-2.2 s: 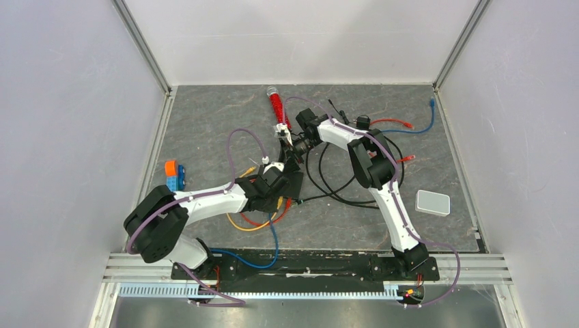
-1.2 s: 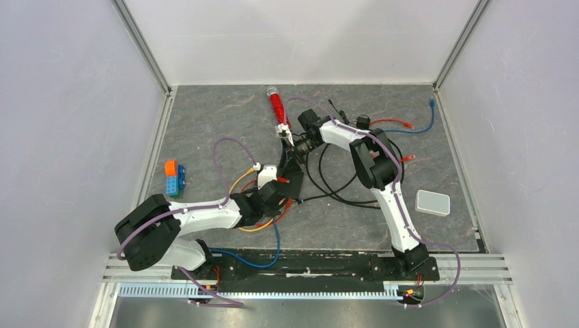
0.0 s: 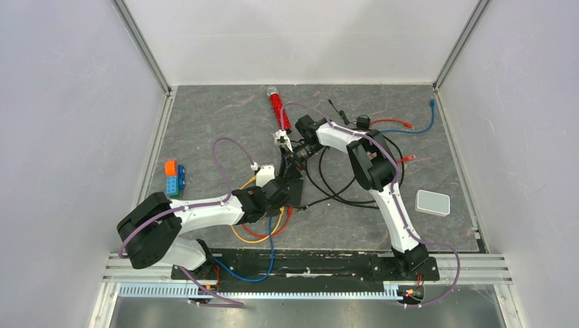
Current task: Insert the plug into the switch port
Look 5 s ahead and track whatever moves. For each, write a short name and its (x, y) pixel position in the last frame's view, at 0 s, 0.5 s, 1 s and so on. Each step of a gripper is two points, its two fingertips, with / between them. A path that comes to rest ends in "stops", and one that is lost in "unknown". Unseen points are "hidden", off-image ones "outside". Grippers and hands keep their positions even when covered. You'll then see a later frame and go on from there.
blue ethernet cable: (254, 257) (254, 260) (252, 263) (252, 264) (252, 262) (252, 256) (251, 254) (251, 253) (251, 250) (253, 244) (255, 240)
robot's left gripper: (271, 206)/(274, 206) (263, 212)/(271, 212) (262, 218)/(271, 218) (263, 225)/(269, 225) (265, 227)/(265, 227) (260, 207)/(260, 207) (262, 199)/(262, 199) (262, 198)/(262, 198) (264, 198)/(264, 198) (263, 198)/(270, 199) (270, 204)/(276, 207)
robot's right gripper: (282, 185)/(280, 179) (283, 190)/(281, 185) (283, 192)/(281, 188) (283, 192)/(281, 188) (284, 192)/(281, 187) (284, 179)/(291, 173) (270, 173)/(277, 173) (261, 180)/(267, 180) (261, 187)/(264, 187) (263, 183)/(264, 183) (269, 184)/(268, 183)

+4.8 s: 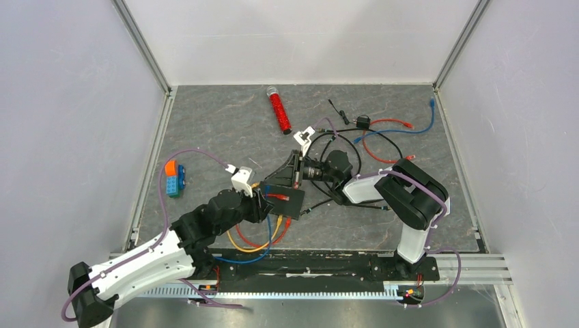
blue ethernet cable: (253, 240) (257, 241) (261, 242) (258, 245) (255, 250) (253, 257) stops
robot's left gripper: (267, 202)/(273, 204) (272, 201)/(280, 204) (281, 195)/(284, 196) (277, 196)/(277, 196) (266, 220)/(266, 220) (267, 229)/(267, 229) (276, 225)/(276, 225) (275, 226)/(275, 226) (272, 225)/(272, 225) (273, 222)/(273, 222) (273, 220)/(273, 220)
robot's right gripper: (265, 180)/(265, 180) (275, 184)/(274, 183) (276, 185)/(276, 185) (280, 179)/(280, 177) (286, 170)/(288, 167) (286, 168)/(292, 164) (278, 178)/(283, 174) (278, 182)/(283, 177) (278, 183)/(283, 179) (279, 186)/(282, 182) (276, 185)/(279, 182)

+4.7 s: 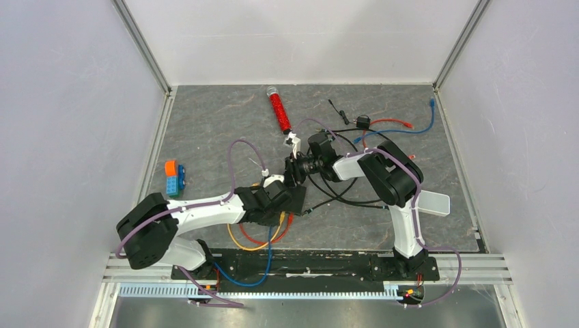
black network switch: (285, 197) (285, 196) (285, 195) (285, 195) (285, 195) (284, 200) (283, 205) (283, 206) (283, 207) (289, 203) (314, 188)
blue ethernet cable: (252, 259) (252, 258) (252, 257) (253, 257) (253, 257) (251, 262) (247, 264) (247, 266) (247, 267) (252, 257) (268, 236)
yellow ethernet cable: (252, 224) (252, 223) (252, 223) (252, 223) (252, 223) (251, 226) (247, 229) (247, 230) (247, 230) (249, 226) (269, 206)
red ethernet cable: (264, 218) (264, 217) (264, 217) (264, 217) (264, 217) (262, 222) (259, 226) (259, 227) (259, 227) (261, 223) (283, 203)
robot's left gripper: (273, 221)/(273, 221) (273, 220)/(273, 220) (273, 221)/(273, 221) (274, 220)/(274, 220) (273, 220)/(274, 220) (270, 218)/(274, 218) (262, 220)/(270, 220) (260, 228)/(269, 228) (266, 231)/(266, 231) (266, 218)/(266, 218) (293, 199)/(293, 199)
robot's right gripper: (277, 186)/(280, 182) (277, 186)/(279, 182) (277, 186)/(280, 182) (277, 186)/(279, 182) (277, 185)/(279, 182) (277, 189)/(279, 187) (278, 192)/(279, 190) (278, 194)/(280, 192) (282, 194)/(287, 190) (299, 188)/(306, 184) (311, 177)/(319, 172)

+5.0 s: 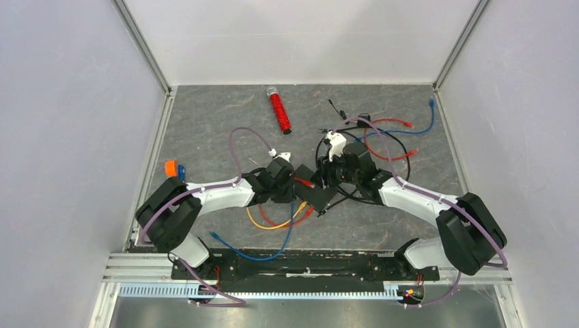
robot's left gripper: (294, 198)/(294, 198) (291, 190)/(291, 190) (289, 194)/(289, 194) (285, 195)/(285, 195) (282, 195)/(284, 196) (288, 192)/(293, 195) (298, 186)/(301, 189) (298, 187)/(302, 190) (299, 191)/(301, 193) (295, 189)/(295, 189) (276, 199)/(276, 199)
robot's right gripper: (311, 178)/(320, 173) (302, 174)/(310, 172) (290, 185)/(296, 185) (284, 182)/(289, 182) (283, 182)/(283, 182) (297, 168)/(297, 168) (300, 179)/(300, 179) (300, 177)/(300, 177) (300, 176)/(300, 176) (301, 173)/(301, 171) (306, 156)/(310, 153)

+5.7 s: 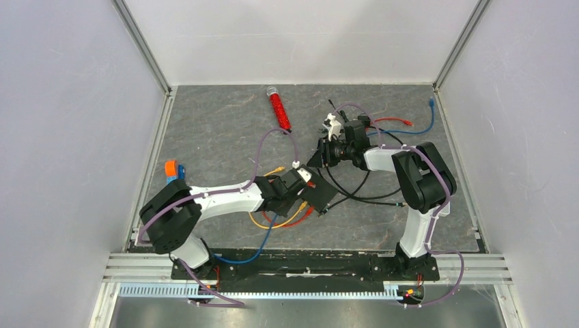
robot's right gripper: (308, 163)/(314, 161) (308, 171)/(314, 169) (308, 173)/(313, 171) stops

